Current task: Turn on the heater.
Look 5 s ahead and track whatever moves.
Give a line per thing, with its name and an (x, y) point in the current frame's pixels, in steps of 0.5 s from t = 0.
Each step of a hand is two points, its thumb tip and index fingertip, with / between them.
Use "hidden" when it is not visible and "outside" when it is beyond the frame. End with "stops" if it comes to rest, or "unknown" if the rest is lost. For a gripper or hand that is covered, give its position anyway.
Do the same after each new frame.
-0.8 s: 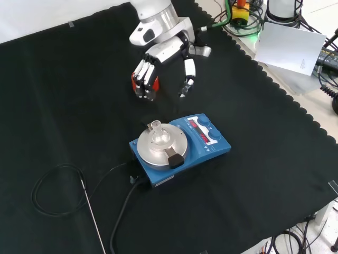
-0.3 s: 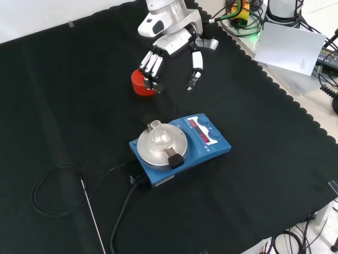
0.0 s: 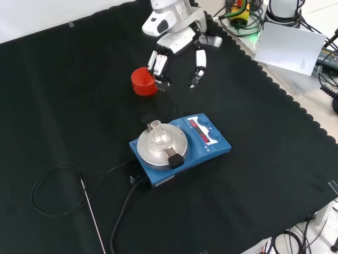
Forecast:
white five-fingered robot hand: (191, 87)/(164, 89) (205, 88)/(178, 94) (216, 90)/(190, 99) (225, 96)/(200, 106) (230, 100)/(207, 114) (232, 103)/(210, 120) (233, 106)/(212, 125) (233, 108)/(213, 128) (233, 110)/(214, 130) (233, 111)/(214, 132) (233, 112)/(215, 134)

